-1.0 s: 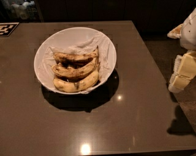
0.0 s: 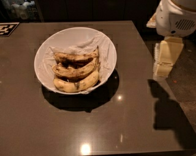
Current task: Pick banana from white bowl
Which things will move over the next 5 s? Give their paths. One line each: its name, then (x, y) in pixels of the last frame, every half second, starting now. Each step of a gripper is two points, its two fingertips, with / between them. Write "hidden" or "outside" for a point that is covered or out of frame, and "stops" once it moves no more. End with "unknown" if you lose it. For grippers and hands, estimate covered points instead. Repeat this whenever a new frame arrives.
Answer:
robot gripper: (159, 79)/(148, 26) (152, 76)/(137, 23) (135, 67)/(123, 16) (112, 56)/(99, 8) (106, 55)/(92, 9) (99, 58)/(89, 19) (95, 59)/(89, 26) (90, 60)/(83, 25) (81, 59)/(75, 26) (76, 59)/(72, 27) (74, 61)/(71, 30)

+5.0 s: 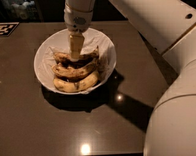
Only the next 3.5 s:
brown spotted banana: (77, 57) (76, 57) (76, 57) (76, 56) (74, 56) (74, 52) (75, 47) (75, 44)
robot gripper: (74, 61)/(71, 30) (75, 64)/(72, 37) (76, 67)/(74, 44) (77, 69)/(75, 50) (76, 66)/(76, 54) (79, 62)/(78, 51) (82, 59)/(81, 47) (84, 57)/(82, 44)

